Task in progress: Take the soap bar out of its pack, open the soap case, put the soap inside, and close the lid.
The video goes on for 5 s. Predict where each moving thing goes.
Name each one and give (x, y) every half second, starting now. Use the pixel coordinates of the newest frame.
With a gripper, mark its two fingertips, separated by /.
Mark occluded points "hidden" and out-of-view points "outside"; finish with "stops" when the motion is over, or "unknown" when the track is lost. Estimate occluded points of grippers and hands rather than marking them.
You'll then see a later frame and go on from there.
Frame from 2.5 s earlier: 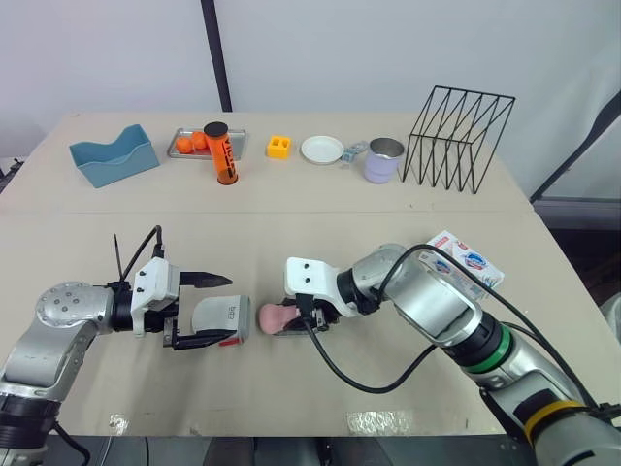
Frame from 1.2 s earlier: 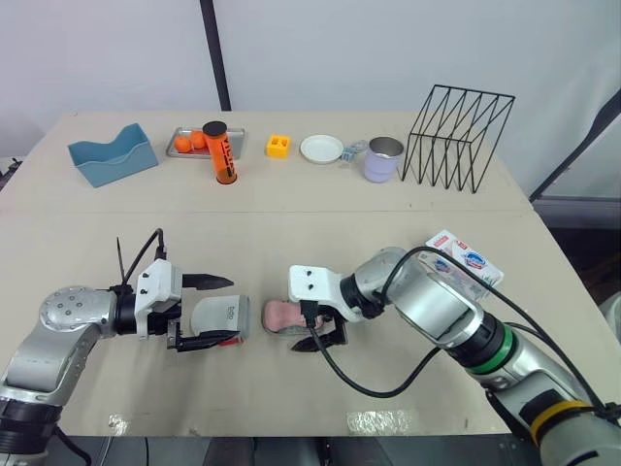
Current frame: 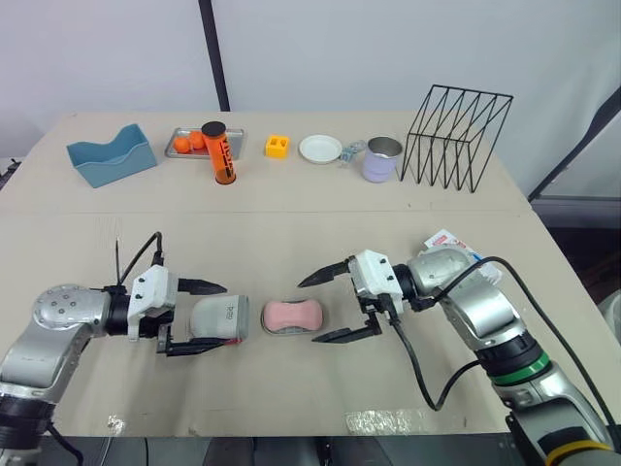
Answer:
left gripper: (228, 290)/(232, 340) (213, 288)/(214, 337) (210, 291)/(209, 339) (209, 295)/(207, 343) (217, 301)/(213, 348) (219, 302)/(216, 349) (217, 304)/(216, 348) (216, 304)/(214, 348) (219, 303)/(217, 348) stops
right gripper: (297, 285)/(310, 340) (302, 288)/(316, 342) (308, 291)/(320, 342) (310, 291)/(322, 343) (312, 291)/(324, 342) (312, 291)/(324, 342) (312, 290)/(324, 342) (306, 293)/(311, 344) (298, 293)/(298, 340) (298, 296)/(298, 338) (298, 299)/(299, 335)

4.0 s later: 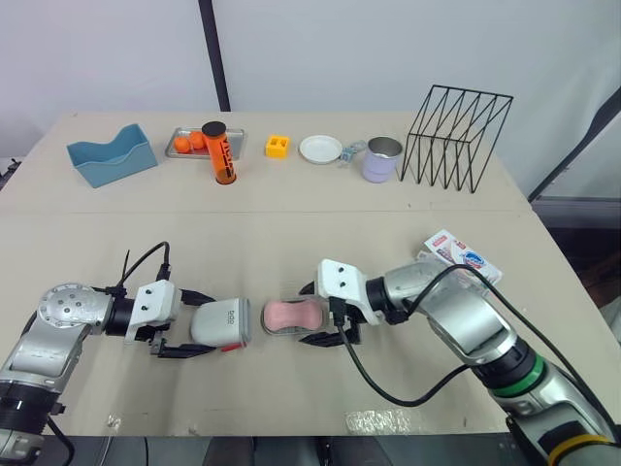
pink soap bar: (292, 315) (292, 315) (292, 315) (292, 314) (294, 312) (304, 307) (302, 305) (298, 303) (290, 304) (284, 306) (273, 308)
grey inner soap tray: (293, 318) (293, 318) (293, 318) (293, 318) (294, 315) (304, 310) (302, 308) (298, 306) (290, 306) (284, 308) (272, 309)
grey soap case with red tab: (221, 324) (223, 325) (224, 326) (224, 326) (224, 326) (226, 324) (238, 315) (249, 310) (256, 309) (264, 309) (264, 309)
left gripper: (219, 303)/(217, 348) (220, 304)/(218, 349) (221, 306)/(219, 350) (221, 306)/(219, 350) (221, 306)/(219, 350) (224, 304)/(222, 349) (235, 295)/(235, 339) (246, 290)/(247, 333) (253, 290)/(255, 333) (259, 290)/(262, 332) (259, 289)/(262, 332)
right gripper: (298, 293)/(298, 340) (298, 296)/(298, 338) (298, 299)/(299, 335) (298, 299)/(299, 334) (301, 300)/(301, 331) (310, 293)/(310, 325) (309, 290)/(310, 322) (303, 287)/(306, 320) (294, 287)/(298, 322) (288, 285)/(292, 328) (300, 277)/(303, 320)

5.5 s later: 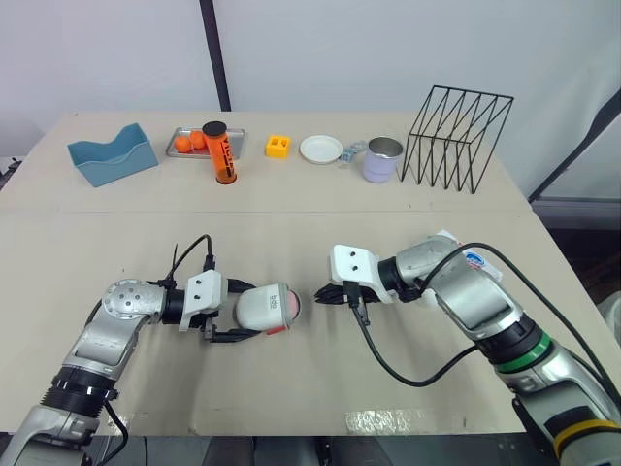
pink soap bar: (273, 308) (275, 305) (276, 301) (277, 298) (287, 291) (295, 284) (296, 285) (297, 283) (299, 287) (314, 274) (320, 275)
grey inner soap tray: (273, 309) (275, 306) (276, 302) (277, 299) (287, 292) (296, 285) (297, 286) (298, 284) (300, 287) (314, 272) (320, 273)
grey soap case with red tab: (264, 309) (267, 306) (268, 302) (269, 299) (278, 293) (286, 286) (289, 287) (291, 285) (293, 289) (308, 276) (315, 278)
left gripper: (259, 289)/(262, 331) (262, 287)/(265, 329) (263, 284)/(266, 326) (264, 282)/(267, 322) (274, 273)/(278, 317) (280, 267)/(286, 311) (282, 268)/(289, 312) (284, 266)/(291, 311) (287, 267)/(293, 314) (278, 265)/(285, 310) (290, 264)/(300, 309)
right gripper: (314, 295)/(314, 301) (304, 300)/(306, 305) (322, 298)/(319, 313) (340, 296)/(333, 321) (315, 301)/(310, 300) (300, 300)/(293, 294) (297, 300)/(291, 294) (297, 298)/(291, 291) (298, 301)/(293, 296) (315, 277)/(308, 289) (322, 273)/(318, 290)

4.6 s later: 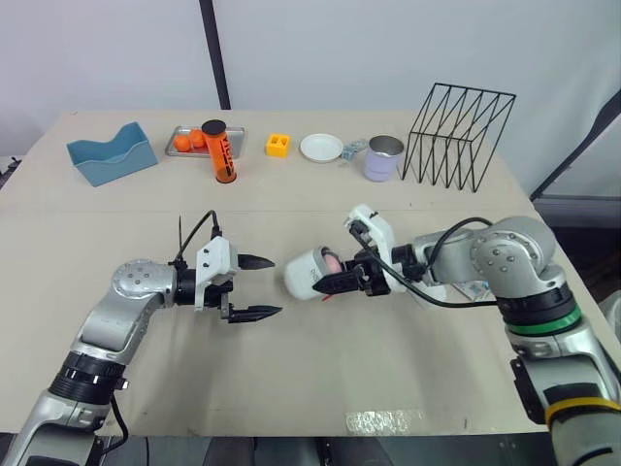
pink soap bar: (317, 270) (321, 276) (325, 282) (325, 283) (323, 282) (323, 282) (324, 282) (324, 282) (325, 282) (325, 282) (316, 285)
grey inner soap tray: (317, 268) (321, 274) (324, 280) (324, 281) (322, 280) (322, 280) (323, 280) (323, 281) (324, 280) (324, 280) (315, 283)
grey soap case with red tab: (311, 273) (316, 280) (321, 287) (322, 288) (321, 287) (321, 287) (321, 287) (322, 287) (323, 286) (323, 286) (314, 290)
left gripper: (276, 264)/(283, 309) (294, 264)/(304, 309) (312, 264)/(325, 309) (322, 263)/(336, 307) (322, 264)/(335, 305) (321, 266)/(334, 302) (323, 268)/(334, 299) (325, 271)/(334, 296) (326, 270)/(335, 295) (326, 270)/(335, 295) (313, 273)/(321, 299)
right gripper: (319, 271)/(311, 287) (322, 274)/(320, 291) (326, 277)/(328, 294) (326, 277)/(331, 294) (324, 276)/(329, 293) (324, 276)/(329, 292) (325, 276)/(330, 293) (325, 277)/(330, 293) (326, 276)/(331, 292) (324, 274)/(331, 294) (336, 269)/(344, 303)

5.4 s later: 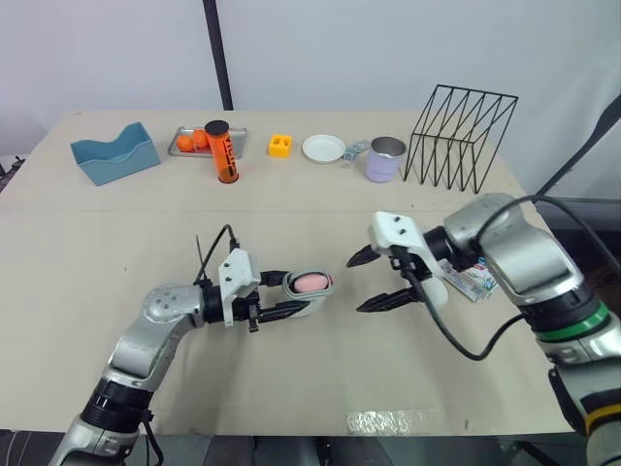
pink soap bar: (310, 288) (307, 299) (306, 307) (305, 306) (306, 305) (308, 305) (308, 305) (309, 305) (313, 308) (317, 308) (318, 307)
grey inner soap tray: (308, 286) (305, 297) (304, 305) (303, 304) (304, 303) (306, 303) (306, 303) (307, 303) (311, 306) (316, 306) (316, 305)
grey soap case with red tab: (308, 292) (305, 303) (304, 311) (303, 309) (304, 309) (306, 309) (306, 309) (307, 309) (311, 312) (316, 311) (317, 309)
white soap case lid: (427, 289) (427, 289) (427, 289) (427, 289) (425, 290) (423, 291) (422, 291) (412, 284) (370, 268) (339, 278) (324, 291)
left gripper: (302, 275)/(310, 302) (300, 286)/(309, 314) (299, 295)/(307, 323) (297, 292)/(305, 321) (298, 291)/(306, 320) (300, 291)/(309, 320) (300, 291)/(309, 320) (301, 292)/(310, 320) (305, 293)/(314, 323) (310, 294)/(319, 324) (311, 291)/(320, 322)
right gripper: (345, 266)/(355, 310) (350, 268)/(357, 314) (364, 270)/(365, 315) (419, 271)/(402, 301) (436, 276)/(410, 298) (432, 282)/(407, 304) (430, 282)/(408, 302) (420, 275)/(404, 296) (374, 252)/(371, 285) (339, 261)/(342, 296) (324, 273)/(329, 309)

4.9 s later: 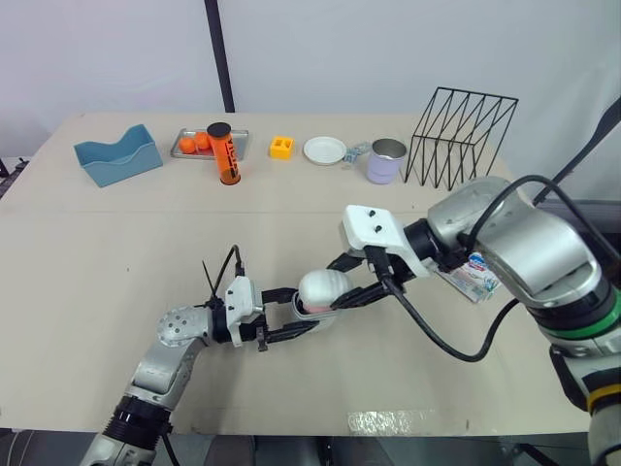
white soap case lid: (325, 288) (322, 298) (320, 299) (319, 300) (319, 299) (319, 299) (319, 299) (319, 298) (318, 298) (318, 300) (324, 302)
right gripper: (325, 270)/(330, 307) (321, 281)/(327, 316) (319, 281)/(325, 316) (318, 281)/(324, 315) (318, 281)/(324, 315) (318, 281)/(323, 315) (317, 280)/(323, 314) (317, 280)/(324, 314) (316, 280)/(324, 314) (316, 281)/(325, 317) (324, 283)/(338, 334)

